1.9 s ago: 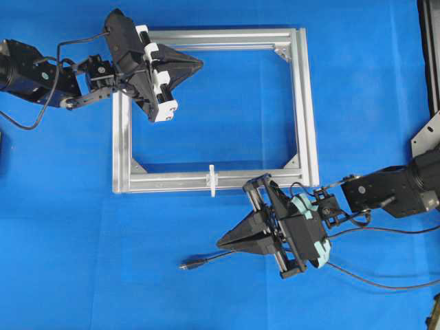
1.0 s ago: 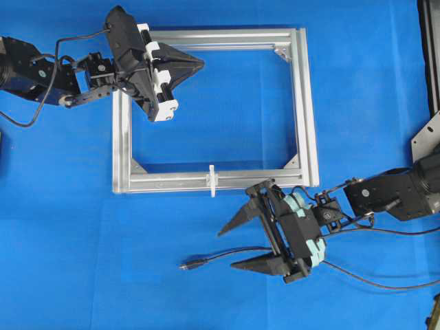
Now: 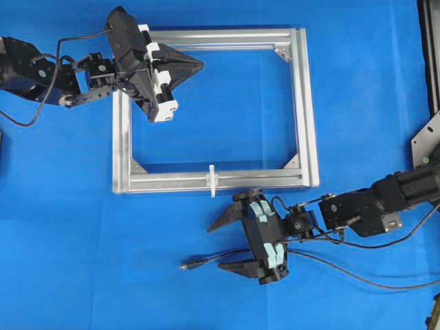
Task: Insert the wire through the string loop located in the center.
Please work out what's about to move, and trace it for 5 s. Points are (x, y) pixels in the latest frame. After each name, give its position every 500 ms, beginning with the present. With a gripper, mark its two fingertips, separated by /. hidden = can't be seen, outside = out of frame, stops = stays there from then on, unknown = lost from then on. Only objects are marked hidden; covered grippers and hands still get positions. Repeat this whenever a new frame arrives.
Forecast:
black wire with plug: (311, 257) (311, 250) (312, 249) (316, 246) (316, 245) (316, 244) (319, 242) (329, 235) (341, 226) (345, 208) (343, 193)
robot's right gripper: (218, 272)/(208, 232) (212, 254)/(212, 253) (215, 254)/(214, 252) (220, 253)/(220, 251) (222, 251)/(221, 250) (222, 251)/(221, 250) (222, 251)/(221, 249) (232, 247)/(231, 245) (274, 231)/(274, 230) (272, 220)/(272, 219) (263, 176)/(263, 175)

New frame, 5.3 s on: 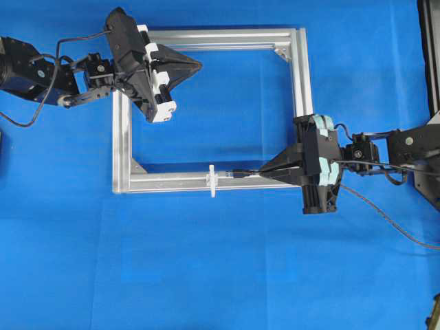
black wire with plug: (343, 187) (343, 187) (343, 187) (343, 187) (342, 187) (334, 190) (323, 196) (317, 200) stops
robot's left gripper: (198, 69)/(199, 72) (198, 69)/(199, 72) (198, 69)/(199, 72) (198, 69)/(199, 72) (198, 69)/(199, 72) (198, 69)/(199, 72) (198, 69)/(199, 72) (196, 80)/(197, 83) (198, 148)/(198, 151) (195, 169)/(195, 172) (196, 151)/(195, 198)
robot's right gripper: (262, 175)/(262, 174) (262, 175)/(262, 174) (262, 175)/(262, 174) (261, 174)/(261, 173) (261, 175)/(261, 173) (242, 177)/(242, 175) (216, 179)/(215, 178) stops

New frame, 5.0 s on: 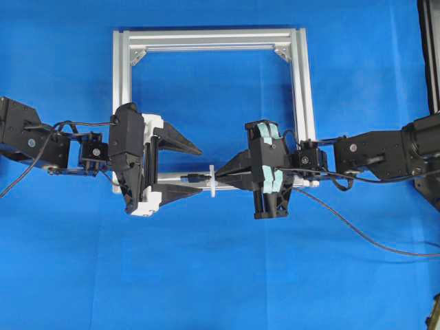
black wire with plug: (317, 200) (317, 200) (317, 200) (317, 200) (317, 200) (317, 200) (317, 199) (317, 198) (316, 195) (301, 214) (290, 218)
robot's left gripper: (196, 151)/(195, 197) (194, 157)/(193, 201) (197, 158)/(196, 202) (198, 158)/(197, 203) (198, 159)/(197, 203) (198, 159)/(197, 203) (196, 176)/(195, 183) (196, 174)/(196, 180) (196, 172)/(196, 178) (172, 170)/(172, 176) (117, 174)/(116, 180)
robot's right gripper: (215, 179)/(215, 178) (215, 178)/(215, 177) (215, 178)/(215, 177) (215, 178)/(215, 177) (215, 178)/(215, 177) (215, 178)/(215, 177) (215, 178)/(215, 177) (215, 177)/(215, 176) (216, 201)/(215, 154) stops

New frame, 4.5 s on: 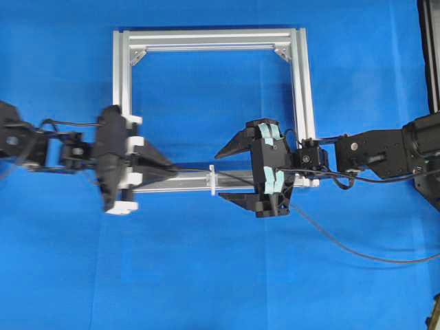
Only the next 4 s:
black wire with plug: (301, 214) (289, 218) (278, 223) (271, 225) stops
robot's left gripper: (172, 170)/(171, 176) (117, 174)/(116, 180) (110, 174)/(109, 181) (112, 157)/(106, 198) (118, 155)/(112, 196) (129, 149)/(124, 192) (130, 149)/(125, 192) stops
robot's right gripper: (217, 200)/(216, 154) (218, 200)/(217, 153) (218, 199)/(217, 153) (219, 199)/(218, 153) (224, 197)/(222, 149) (234, 193)/(231, 142) stops

